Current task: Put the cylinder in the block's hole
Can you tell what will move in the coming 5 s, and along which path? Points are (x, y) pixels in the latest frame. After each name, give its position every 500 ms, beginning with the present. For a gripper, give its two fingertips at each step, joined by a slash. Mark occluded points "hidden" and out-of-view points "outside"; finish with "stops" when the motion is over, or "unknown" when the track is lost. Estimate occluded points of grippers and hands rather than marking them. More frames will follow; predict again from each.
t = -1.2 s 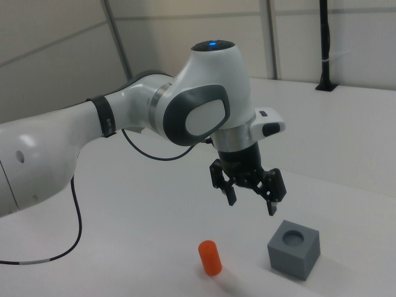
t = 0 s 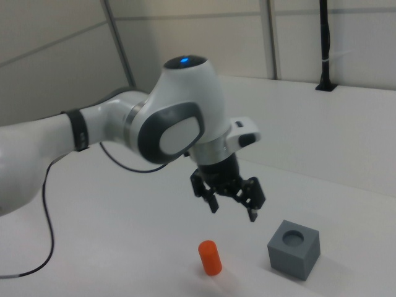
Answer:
orange cylinder: (210, 258) (210, 258) (212, 255) (220, 243) (228, 231) (260, 224) (295, 221) (294, 223) (287, 230) (285, 233) (285, 233)
gripper: (253, 218)/(217, 210) (224, 237)/(191, 232) (225, 251)/(193, 246) (218, 252)/(195, 250) (223, 241)/(206, 239) (271, 213)/(253, 207) (304, 221)/(286, 214) (301, 222)/(282, 216) (295, 229)/(276, 222) (292, 234)/(271, 227) (296, 214)/(260, 203)

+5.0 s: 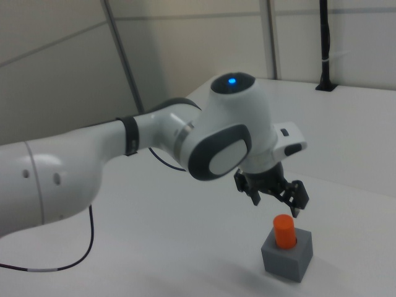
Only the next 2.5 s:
gripper: (296, 214)/(260, 203) (288, 213)/(251, 203) (278, 220)/(241, 209) (261, 210)/(225, 200) stops

